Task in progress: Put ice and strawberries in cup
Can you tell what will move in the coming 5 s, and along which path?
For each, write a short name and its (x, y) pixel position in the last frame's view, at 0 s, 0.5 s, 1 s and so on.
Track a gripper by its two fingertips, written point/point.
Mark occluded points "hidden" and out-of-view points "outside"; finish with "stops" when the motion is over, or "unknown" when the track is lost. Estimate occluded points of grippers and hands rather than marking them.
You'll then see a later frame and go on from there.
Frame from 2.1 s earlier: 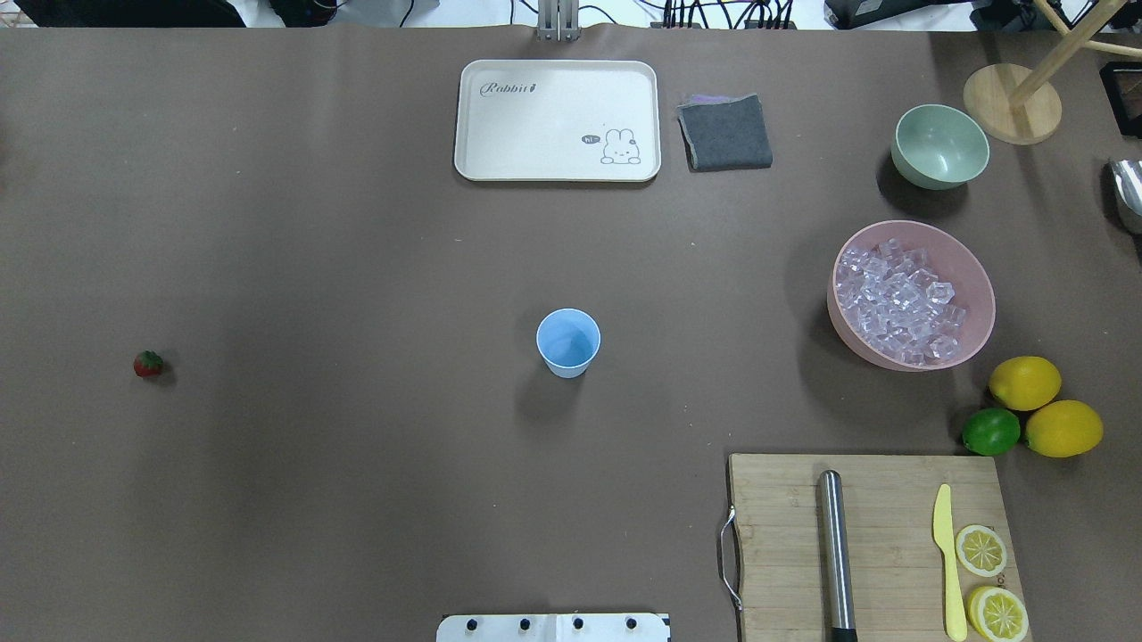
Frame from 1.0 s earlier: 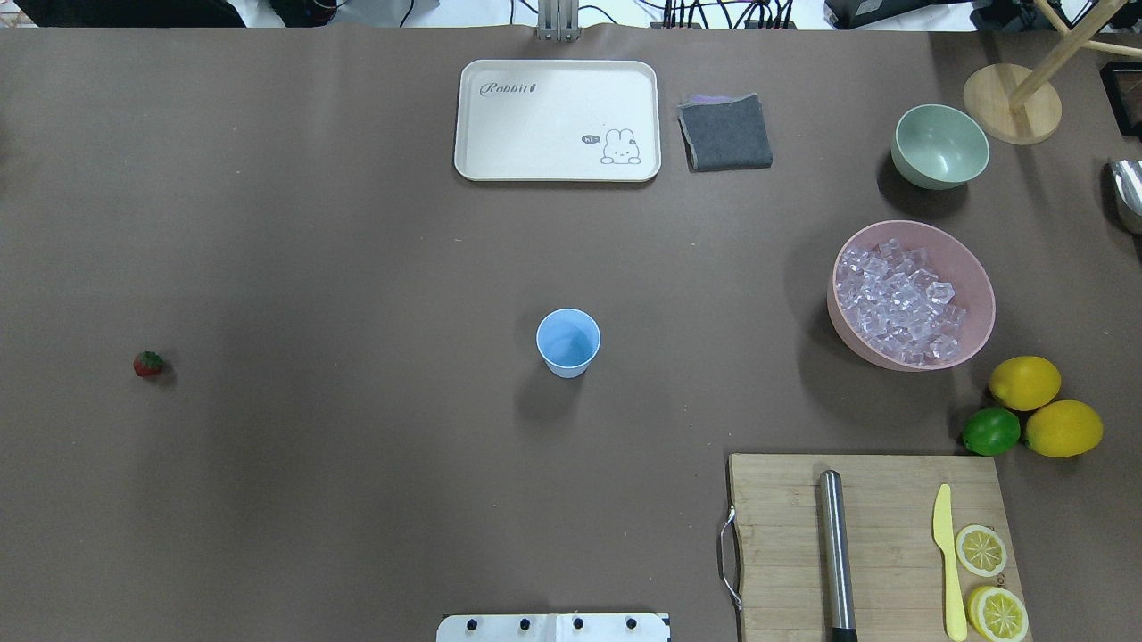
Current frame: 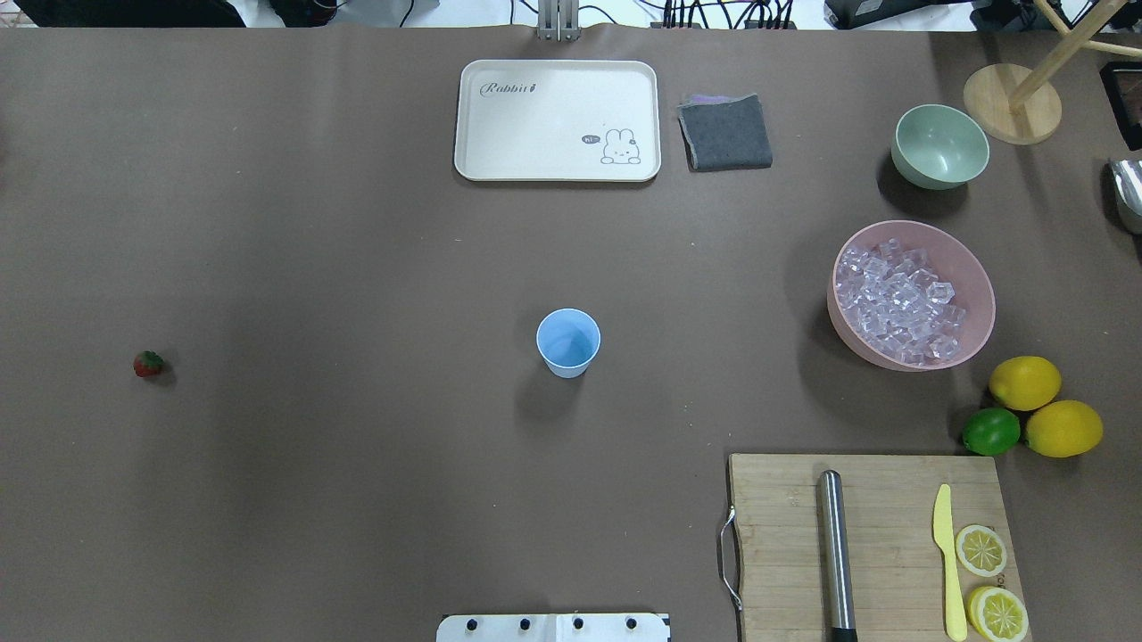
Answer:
clear ice cube: (882, 292) (882, 292) (882, 292) (882, 292) (882, 292) (882, 292) (882, 292) (882, 288) (885, 252) (838, 177) (743, 177)
robot's right gripper: (1129, 143)/outside (1011, 170)/(1082, 165) (922, 229)/(984, 223) (888, 273)/(941, 262) (883, 292)/(933, 278) (879, 305)/(922, 292) (881, 305)/(913, 294) (893, 290)/(912, 284) (912, 236)/(932, 231) (829, 178)/(850, 172) (702, 189)/(722, 181)

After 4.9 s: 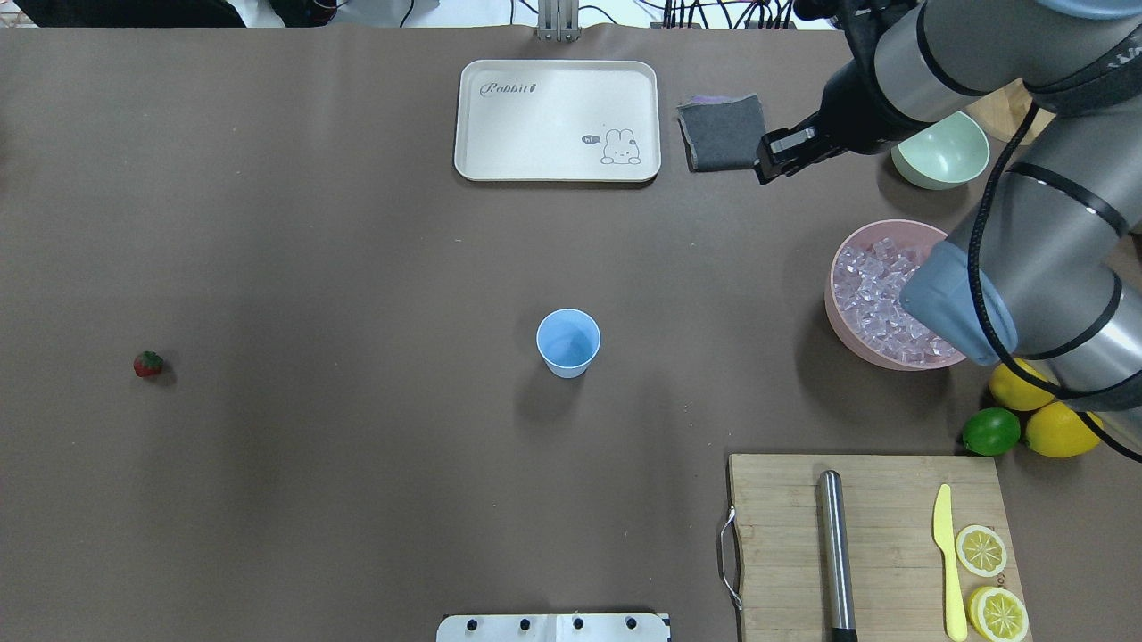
clear ice cube: (762, 171) (685, 195) (561, 284) (539, 322) (551, 336) (565, 348) stops
robot's right gripper: (729, 182)/(750, 175) (635, 225)/(653, 215) (569, 277)/(586, 266) (546, 313)/(563, 301) (557, 324)/(574, 312) (557, 328)/(579, 313) (554, 326)/(609, 288) (648, 250)/(702, 217) (767, 181)/(825, 156) (858, 203)/(918, 180) (884, 253)/(942, 228)

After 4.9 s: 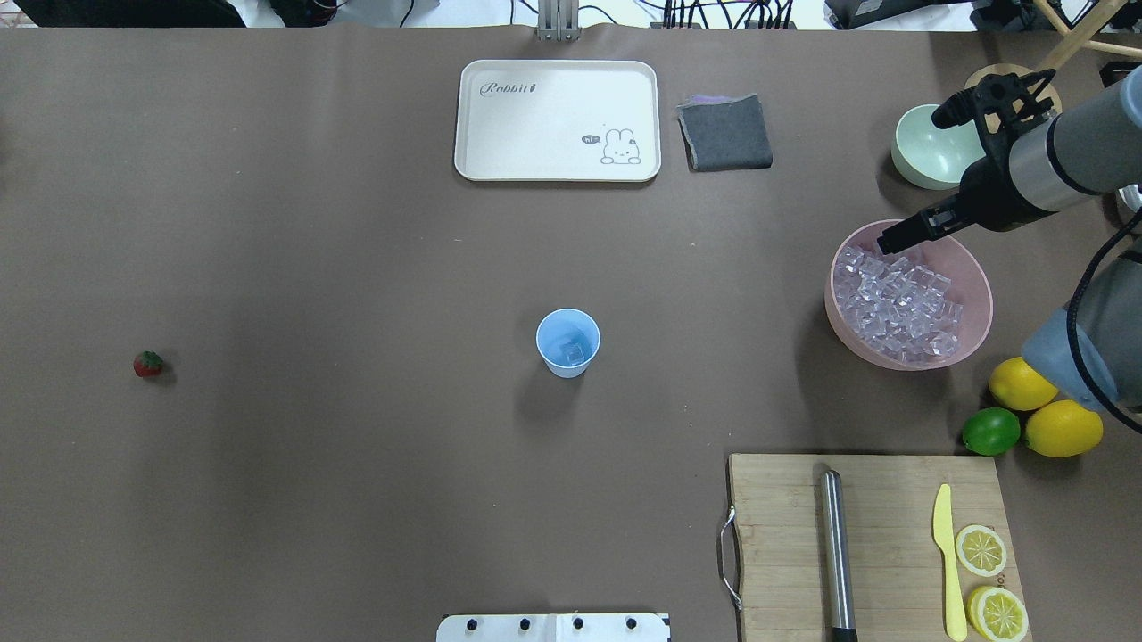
clear ice cube: (865, 316) (865, 316) (865, 316) (865, 316) (865, 316) (865, 315) (874, 303) (889, 275) (875, 229) (801, 197) (661, 206)
robot's right gripper: (882, 243)/(941, 218) (878, 274)/(934, 248) (876, 285)/(926, 262) (867, 303)/(913, 280) (863, 318)/(904, 297) (866, 317)/(893, 302) (877, 305)/(891, 297) (895, 269)/(909, 262) (880, 213)/(894, 206) (778, 180)/(792, 173) (649, 213)/(664, 205)

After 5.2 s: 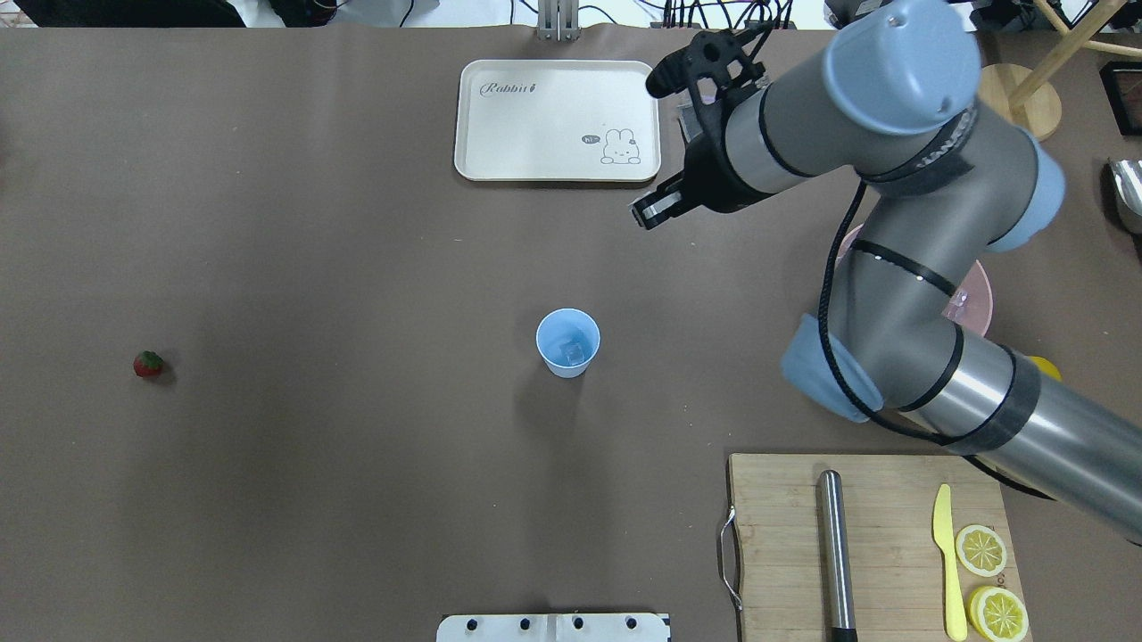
clear ice cube: (639, 216) (551, 285) (539, 318) (551, 331) (557, 338) (562, 344) stops
robot's right gripper: (619, 230)/(634, 221) (556, 276)/(571, 266) (555, 306)/(569, 296) (566, 318)/(580, 308) (570, 322)/(585, 312) (573, 319)/(621, 287) (636, 252)/(692, 221) (748, 226)/(806, 202) (842, 256)/(902, 233) (899, 263)/(964, 242) (912, 273)/(977, 252)

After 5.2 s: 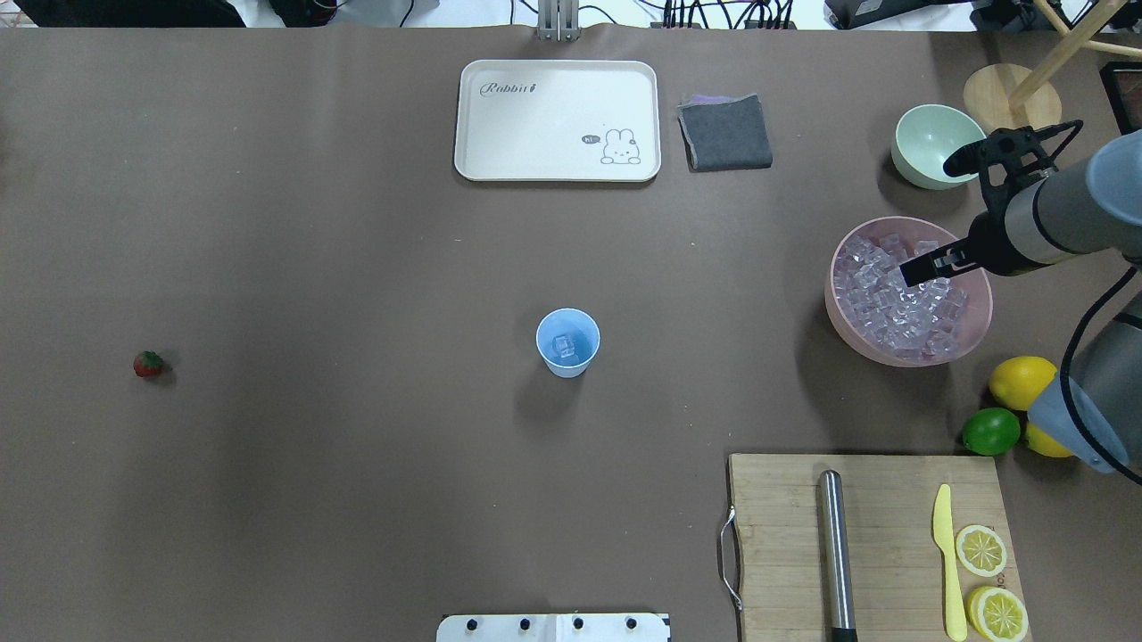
clear ice cube: (899, 303) (899, 303) (899, 303) (899, 303) (901, 300) (902, 292) (903, 284) (915, 269) (914, 238) (853, 200) (791, 182)
robot's right gripper: (908, 279)/(972, 258) (906, 295)/(965, 275) (907, 304)/(960, 285) (905, 302)/(943, 288) (907, 298)/(946, 283) (907, 292)/(945, 277) (909, 284)/(936, 273) (922, 273)/(943, 264) (919, 243)/(941, 234) (851, 195)/(872, 186) (754, 190)/(774, 179)

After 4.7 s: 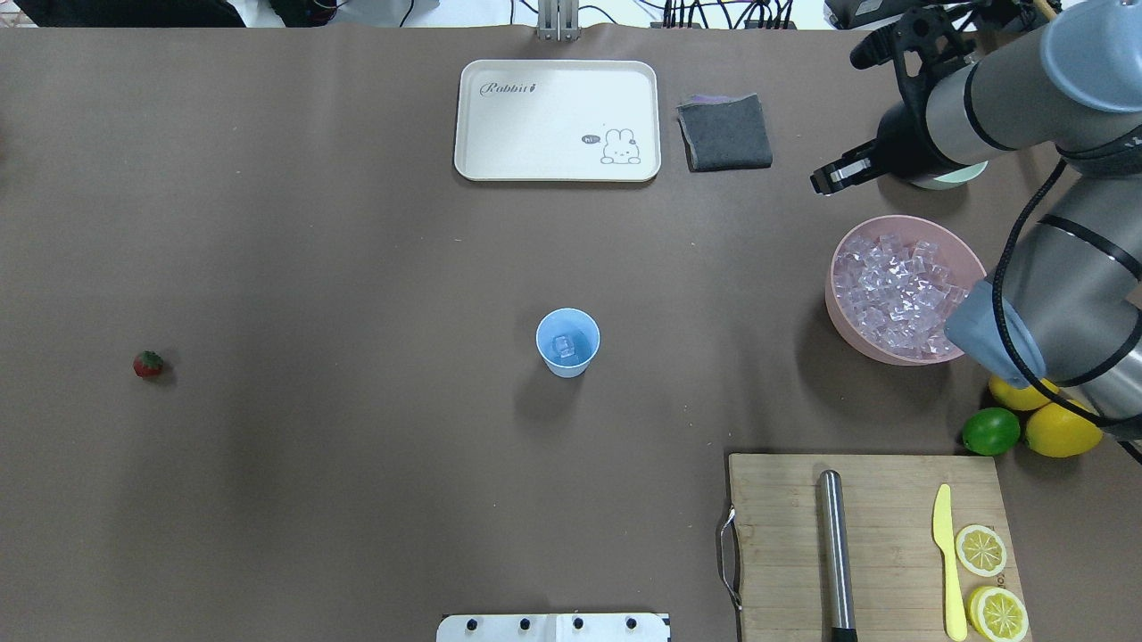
clear ice cube: (819, 182) (757, 192) (652, 252) (556, 315) (544, 333) (563, 343) (578, 348) stops
robot's left gripper: outside outside outside outside outside outside outside outside/(35, 174) (63, 169)/(126, 189) (97, 195)/(158, 214) (108, 228)/(167, 244)
robot's right gripper: (806, 183)/(827, 173) (698, 214)/(717, 203) (612, 269)/(632, 257) (566, 302)/(584, 289) (551, 316)/(569, 303) (549, 327)/(577, 306) (584, 288)/(638, 247) (714, 198)/(764, 161) (858, 155)/(906, 123) (946, 147)/(995, 117) (964, 143)/(1014, 113)

